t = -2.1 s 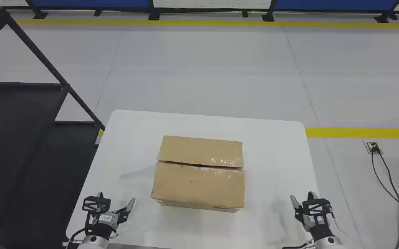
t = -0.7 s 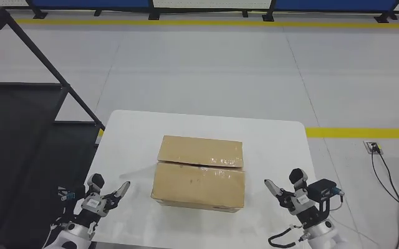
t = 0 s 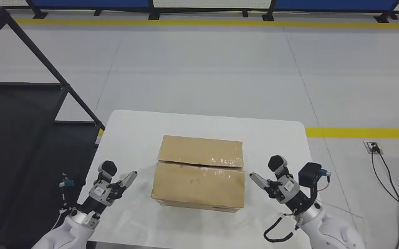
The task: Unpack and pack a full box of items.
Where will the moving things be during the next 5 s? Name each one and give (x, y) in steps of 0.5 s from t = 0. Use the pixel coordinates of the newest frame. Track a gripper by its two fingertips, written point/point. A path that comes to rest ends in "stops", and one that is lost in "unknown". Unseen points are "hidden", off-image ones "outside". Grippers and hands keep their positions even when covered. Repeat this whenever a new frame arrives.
cardboard box: (199, 174) (199, 174) (198, 176) (196, 177) (196, 177) (198, 177) (203, 177) (203, 177) (203, 177) (203, 183) (203, 184)
robot's left gripper: (108, 162)/(136, 174) (118, 155)/(138, 164) (119, 155)/(134, 164) (128, 158)/(144, 167) (110, 170)/(136, 176) (127, 177)/(155, 188) (136, 176)/(164, 189) (123, 175)/(150, 185) (117, 168)/(142, 175) (143, 184)/(162, 210) (148, 195)/(167, 223)
robot's right gripper: (249, 177)/(273, 157) (250, 186)/(257, 166) (240, 182)/(242, 167) (252, 194)/(246, 173) (262, 201)/(252, 176) (260, 193)/(251, 177) (270, 176)/(262, 174) (256, 176)/(249, 174) (268, 192)/(248, 181) (254, 233)/(240, 211) (266, 218)/(245, 198)

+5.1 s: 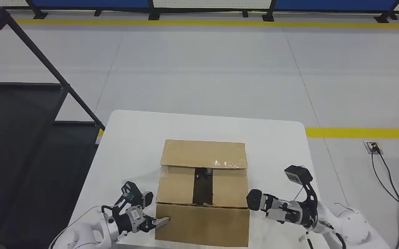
cardboard box: (203, 184) (204, 183) (206, 181) (207, 180) (212, 180) (214, 178) (214, 175) (216, 174) stops
silver spray can: (209, 173) (210, 171) (211, 169) (212, 168) (216, 166) (218, 165) stops
robot's left gripper: (150, 193)/(169, 220) (151, 187)/(173, 210) (152, 186)/(174, 208) (159, 189)/(180, 213) (167, 189)/(187, 216) (168, 189)/(189, 215) (168, 188)/(188, 214) (170, 188)/(190, 214) (172, 189)/(192, 216) stops
robot's right gripper: (270, 216)/(247, 196) (283, 206)/(255, 187) (290, 190)/(260, 178) (255, 164)/(244, 171) (259, 156)/(248, 168) (257, 144)/(247, 159) (252, 108)/(245, 128) (252, 105)/(244, 125) (242, 91)/(242, 116) (228, 100)/(240, 123) (229, 98)/(241, 122)

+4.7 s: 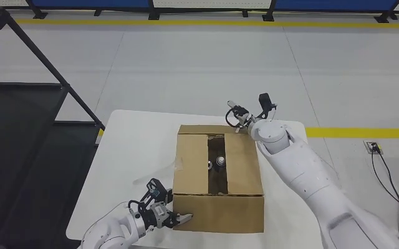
robot's left gripper: (171, 190)/(192, 217) (171, 189)/(192, 216) (143, 174)/(166, 197) (114, 177)/(144, 188) (109, 166)/(141, 174) (127, 169)/(157, 184) (125, 176)/(156, 189) (122, 171)/(154, 180) (111, 170)/(145, 175) (106, 172)/(140, 176) (97, 176)/(132, 177)
robot's right gripper: (228, 100)/(240, 123) (230, 94)/(241, 118) (215, 98)/(218, 114) (206, 113)/(215, 126) (197, 142)/(213, 146) (195, 138)/(204, 147) (186, 131)/(195, 141) (181, 128)/(191, 138) (180, 127)/(190, 137) (168, 126)/(182, 137) (150, 128)/(169, 137)

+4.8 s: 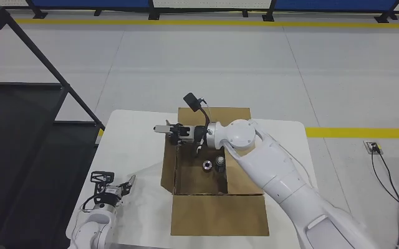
robot's left gripper: (101, 174)/(136, 176) (95, 178)/(131, 178) (101, 182)/(136, 185) (95, 178)/(128, 177) (114, 178)/(145, 188) (117, 177)/(148, 184) (111, 175)/(142, 181) (97, 164)/(133, 173) (139, 146)/(174, 169) (171, 144)/(205, 166) (178, 145)/(210, 167)
robot's right gripper: (155, 128)/(172, 137) (145, 124)/(165, 135) (142, 123)/(163, 134) (142, 122)/(165, 133) (142, 124)/(165, 134) (142, 121)/(160, 128) (157, 111)/(170, 121) (175, 108)/(182, 116) (223, 126)/(222, 120) (240, 133)/(239, 126) (244, 135)/(241, 125)

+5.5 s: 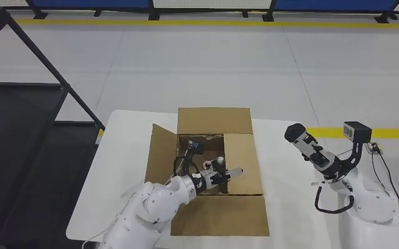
cardboard box: (218, 173) (218, 173) (218, 173) (218, 173) (218, 173) (215, 172) (209, 170) (201, 167) stops
small white bottle: hidden hidden hidden hidden (229, 171) (228, 171) (223, 170) (216, 170) stops
silver spray can: (220, 164) (220, 164) (220, 164) (220, 164) (220, 164) (219, 163) (215, 162) (209, 162) stops
small wire spool: (208, 166) (208, 166) (208, 166) (208, 166) (208, 166) (206, 165) (202, 164) (196, 162) stops
robot's left gripper: (216, 166)/(242, 170) (224, 177)/(250, 178) (229, 171)/(254, 173) (251, 165)/(279, 172) (267, 168)/(298, 178) (268, 171)/(301, 181) (262, 173)/(295, 183) (253, 174)/(286, 187) (259, 159)/(290, 172) (197, 128)/(218, 142) (111, 146)/(110, 152)
robot's right gripper: (297, 144)/(289, 127) (309, 140)/(300, 124) (315, 140)/(306, 125) (339, 139)/(324, 125) (370, 143)/(347, 129) (360, 142)/(339, 131) (358, 135)/(336, 125) (353, 131)/(332, 121) (358, 113)/(336, 111) (341, 114)/(325, 110) (238, 150)/(255, 120)

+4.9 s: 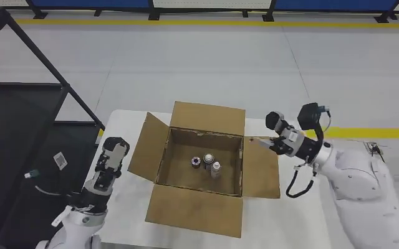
small white bottle: (216, 170) (216, 170) (216, 170) (216, 170) (216, 170) (218, 166) (221, 159) (258, 132) (293, 143) (292, 158) (289, 164)
robot's left gripper: (119, 139)/(122, 146) (112, 147)/(110, 154) (78, 145)/(61, 138) (73, 145)/(54, 138) stops
robot's right gripper: (252, 142)/(268, 116) (238, 150)/(256, 120) (212, 179)/(225, 142) (207, 183)/(221, 151) (210, 178)/(218, 160) (213, 175)/(219, 163) (216, 167)/(219, 159) (256, 134)/(263, 129) (293, 144)/(302, 141) (292, 157)/(300, 155) (286, 162)/(305, 156)

